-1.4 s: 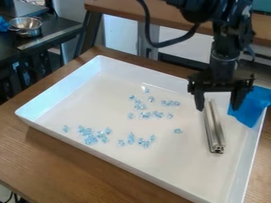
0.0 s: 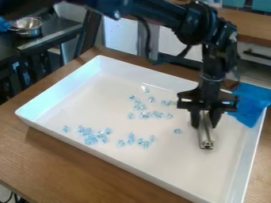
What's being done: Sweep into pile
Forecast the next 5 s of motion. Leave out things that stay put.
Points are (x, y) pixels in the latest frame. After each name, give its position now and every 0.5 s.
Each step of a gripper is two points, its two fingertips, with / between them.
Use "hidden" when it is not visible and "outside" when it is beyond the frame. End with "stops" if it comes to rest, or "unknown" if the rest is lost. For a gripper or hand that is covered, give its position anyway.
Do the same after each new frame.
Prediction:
silver metal bar: (205, 123) (186, 122) (168, 120) (137, 118) (106, 116) (82, 115) (70, 109) (104, 103) (152, 110) (169, 129) (145, 130)
small blue beads: (128, 122) (127, 122) (125, 122) (117, 121) (103, 120) (86, 119) (79, 119) stops
black robot gripper: (195, 128)/(213, 128) (177, 126)/(195, 126) (160, 125)/(177, 125) (129, 122)/(146, 122) (97, 119)/(115, 120) (73, 117)/(90, 119) (60, 111)/(78, 113) (95, 108)/(113, 107) (144, 116)/(162, 113) (160, 133)/(179, 132) (137, 133)/(155, 134)

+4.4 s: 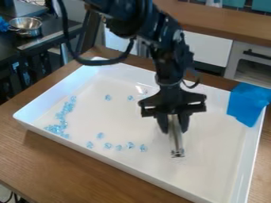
silver metal bar: (174, 129) (149, 129) (131, 133) (111, 131) (90, 125) (69, 120) (108, 104) (150, 102) (183, 110) (176, 112) (152, 105)
small blue beads: (80, 120) (80, 120) (79, 120) (75, 119) (70, 117) (65, 115) stops
black robot gripper: (166, 133)/(184, 132) (140, 133)/(158, 133) (123, 134)/(140, 137) (103, 131)/(120, 135) (82, 123)/(98, 129) (61, 116)/(77, 124) (101, 103)/(117, 109) (143, 103)/(159, 107) (176, 113)/(192, 115) (168, 115)/(184, 117) (145, 108)/(161, 110)

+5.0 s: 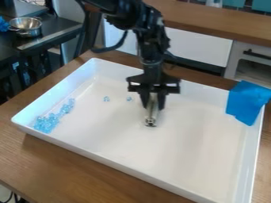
silver metal bar: (152, 105) (129, 88) (127, 88) (132, 81) (146, 86) (154, 98) (143, 98) (108, 96) (80, 107) (71, 116) (110, 108)
small blue beads: (63, 115) (62, 115) (62, 115) (62, 115) (62, 115) (62, 115) (62, 114) (58, 114) (52, 117) (44, 120) (45, 119)
black robot gripper: (145, 108)/(161, 110) (123, 95)/(137, 93) (119, 94)/(134, 89) (125, 88)/(139, 82) (139, 93)/(153, 87) (146, 104)/(160, 99) (137, 104)/(151, 98) (103, 103)/(117, 97) (74, 115)/(89, 108) (64, 123)/(81, 118) (103, 116)/(119, 109)

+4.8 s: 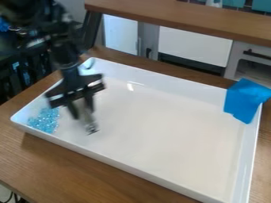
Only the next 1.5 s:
silver metal bar: (83, 111) (147, 107) (192, 113) (191, 122)
black robot gripper: (76, 119)/(92, 112) (138, 113)/(155, 107) (182, 117)/(199, 112) (177, 125)/(198, 120)

